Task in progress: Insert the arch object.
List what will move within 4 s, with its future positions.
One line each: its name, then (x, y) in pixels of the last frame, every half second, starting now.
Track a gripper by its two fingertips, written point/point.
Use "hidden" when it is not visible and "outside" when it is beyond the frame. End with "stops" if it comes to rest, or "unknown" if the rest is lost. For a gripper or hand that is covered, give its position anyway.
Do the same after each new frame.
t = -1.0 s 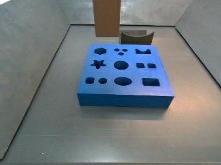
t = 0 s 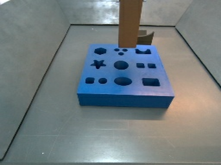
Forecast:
brown arch peg: (130, 15) (134, 16) (141, 18) (150, 23) (153, 26) (147, 29) (145, 34) (144, 38) (143, 42)
robot gripper: (119, 2)/(143, 2) (124, 4)/(147, 4) (132, 7)/(154, 7) (141, 13)/(163, 13) (145, 16)/(166, 17) (139, 21)/(159, 21) (136, 25)/(156, 26) (135, 30)/(155, 31) (134, 35)/(154, 35)

